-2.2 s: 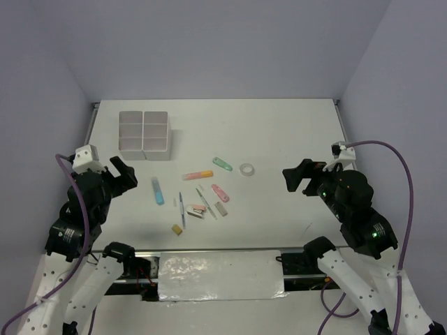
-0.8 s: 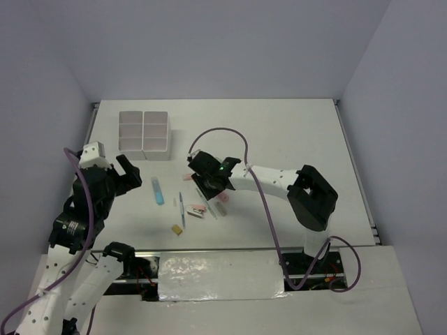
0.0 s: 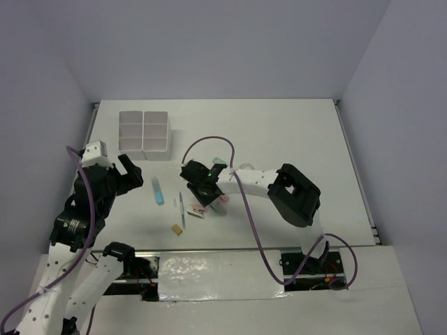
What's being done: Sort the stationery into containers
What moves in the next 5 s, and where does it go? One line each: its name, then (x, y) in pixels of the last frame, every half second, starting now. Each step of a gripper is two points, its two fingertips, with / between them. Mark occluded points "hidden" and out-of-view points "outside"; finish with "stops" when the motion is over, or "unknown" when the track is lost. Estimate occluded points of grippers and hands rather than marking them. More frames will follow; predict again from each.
green pen: (206, 204) (206, 203) (205, 199) (217, 171) (244, 174) (247, 176) (248, 177) (249, 177) (249, 177) (248, 177) (243, 180)
robot's left gripper: (114, 176)/(139, 168) (114, 176)/(139, 168) (114, 176)/(139, 168) (141, 178)/(163, 171) (163, 193)/(175, 190) (164, 196)/(175, 193) (163, 201)/(174, 199) (166, 201)/(176, 199) (167, 202)/(175, 200) (170, 202)/(173, 202) (171, 202)/(172, 202)
robot's right gripper: (205, 203)/(210, 199) (205, 204)/(209, 201) (206, 199)/(207, 199) (224, 163)/(224, 163) (247, 171)/(248, 171) (250, 174)/(250, 173) (250, 173)/(250, 173) (250, 175)/(250, 174) (250, 175)/(250, 175) (250, 175)/(250, 175) (246, 175)/(246, 175)

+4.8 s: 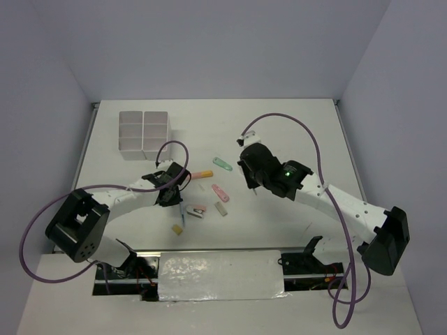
green pen: (247, 178) (234, 183) (218, 189) (206, 188) (199, 188) (197, 187) (196, 186) (197, 185) (197, 183) (197, 182) (198, 179)
clear pen cap: hidden hidden hidden (180, 150) (183, 151) (185, 152) (185, 153) (186, 154) stops
robot's left gripper: (171, 202)/(173, 201) (173, 189)/(174, 188) (175, 168)/(177, 168) (177, 144)/(178, 144) (181, 146)/(182, 147) (183, 148)/(184, 149) (183, 149)/(184, 150) (183, 150)/(184, 150) (184, 151)/(185, 151) stops
robot's right gripper: (249, 176)/(249, 175) (243, 177)/(243, 177) (223, 192)/(223, 192) (206, 188)/(206, 188) (198, 188)/(198, 188) (196, 184)/(196, 184) (195, 184)/(195, 184) (196, 183)/(196, 183) (196, 182)/(196, 182) (196, 181)/(196, 181) (196, 177)/(196, 177)

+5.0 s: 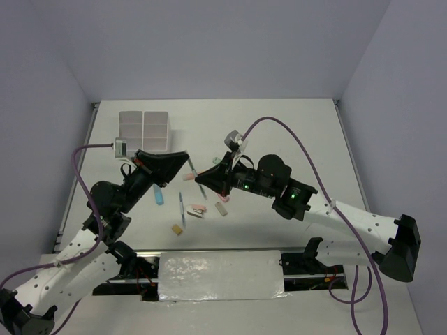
green pen: (198, 179) (198, 178) (195, 172) (193, 166) (195, 170) (199, 168) (204, 165) (204, 167) (203, 169) (200, 167) (196, 164)
clear pen cap: (188, 156) (189, 155) (187, 150) (186, 145) (189, 149) (194, 148) (200, 144) (199, 147) (197, 150) (194, 148) (188, 145)
robot's left gripper: (187, 153)/(187, 154) (188, 152)/(190, 154) (187, 149)/(190, 153) (192, 154)/(194, 156) (195, 160)/(196, 161) (196, 156)/(201, 169) (187, 145)/(200, 160) (188, 138)/(200, 151) (198, 143)/(200, 145) (196, 142)/(197, 143) (192, 140)/(193, 141)
robot's right gripper: (196, 177)/(196, 177) (196, 175)/(196, 175) (194, 171)/(194, 171) (193, 167)/(193, 167) (186, 180)/(191, 170) (189, 177)/(190, 175) (195, 170)/(196, 168) (196, 176)/(197, 174) (196, 178)/(197, 177) (193, 175)/(194, 173) (190, 170)/(191, 168)

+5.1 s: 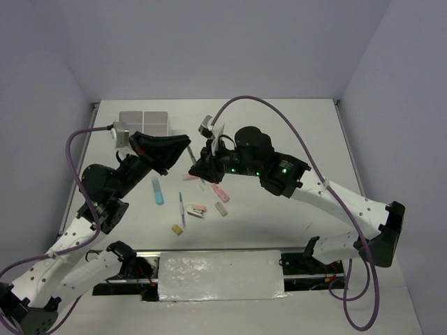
green pen: (196, 163) (193, 154) (191, 145) (188, 153) (188, 161) (189, 165) hidden hidden hidden hidden hidden
clear pen cap: (187, 144) (187, 135) (187, 126) (183, 136) (181, 143) (179, 147) hidden hidden hidden hidden hidden
robot's left gripper: (191, 139)/(192, 140) (190, 137)/(191, 138) (180, 142)/(193, 153) (181, 145)/(193, 157) (185, 143)/(195, 150) (193, 149)/(194, 150) (165, 116)/(166, 116) (132, 90)/(133, 89) (117, 92)/(118, 92) (116, 99)/(120, 97) (111, 103)/(131, 91)
robot's right gripper: (189, 169)/(190, 167) (189, 166)/(190, 164) (182, 154)/(183, 152) (180, 161)/(181, 159) (179, 173)/(180, 171) (179, 176)/(186, 162) (225, 168)/(242, 150) (221, 181)/(237, 164) (215, 184)/(230, 167) (212, 181)/(227, 164) (213, 178)/(228, 161)

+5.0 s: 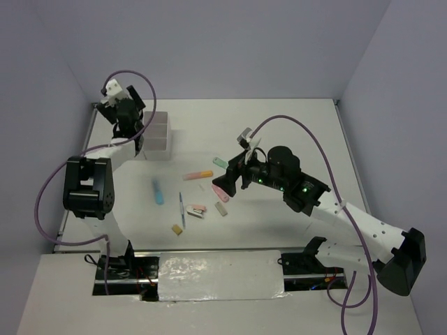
blue pen: (182, 210) (182, 210) (182, 210) (182, 210) (182, 210) (182, 210) (180, 210) (180, 210) (177, 190) (162, 182) (162, 182)
robot's left gripper: (110, 106)/(130, 94) (139, 122)/(162, 111) (165, 184)/(179, 182) (169, 194)/(182, 192) (170, 202)/(182, 201) (173, 211)/(183, 210) (177, 210)/(181, 210) (180, 209)/(180, 209) (176, 188)/(176, 188) (162, 183)/(162, 183) (163, 184)/(163, 184)
robot's right gripper: (213, 179)/(228, 162) (222, 154)/(241, 147) (230, 155)/(249, 150) (228, 161)/(246, 155) (227, 162)/(245, 156) (226, 163)/(243, 156) (224, 164)/(241, 158) (221, 166)/(238, 159) (217, 175)/(230, 169) (198, 184)/(207, 178) (199, 190)/(207, 185)

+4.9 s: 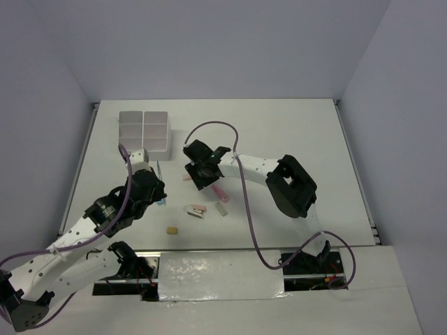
blue pen: (162, 182) (163, 183) (163, 184) (166, 184) (186, 185) (199, 190) stops
clear pen cap: hidden hidden hidden hidden (215, 133) (215, 138) (215, 147) (209, 153) (207, 154) (202, 156) (201, 156)
robot's left gripper: (162, 183)/(162, 183) (162, 184)/(162, 184) (162, 184)/(162, 184) (165, 184)/(165, 184) (188, 185)/(188, 185) (200, 192)/(200, 192) stops
robot's right gripper: (199, 188)/(207, 183) (198, 190)/(204, 186) (199, 190)/(203, 187) (200, 188)/(201, 188) (212, 138)/(214, 138) (211, 149)/(212, 149) (217, 146)/(217, 145) (208, 156)/(208, 155) (205, 156)/(205, 155) (201, 158)/(201, 157) (201, 158)/(201, 157)

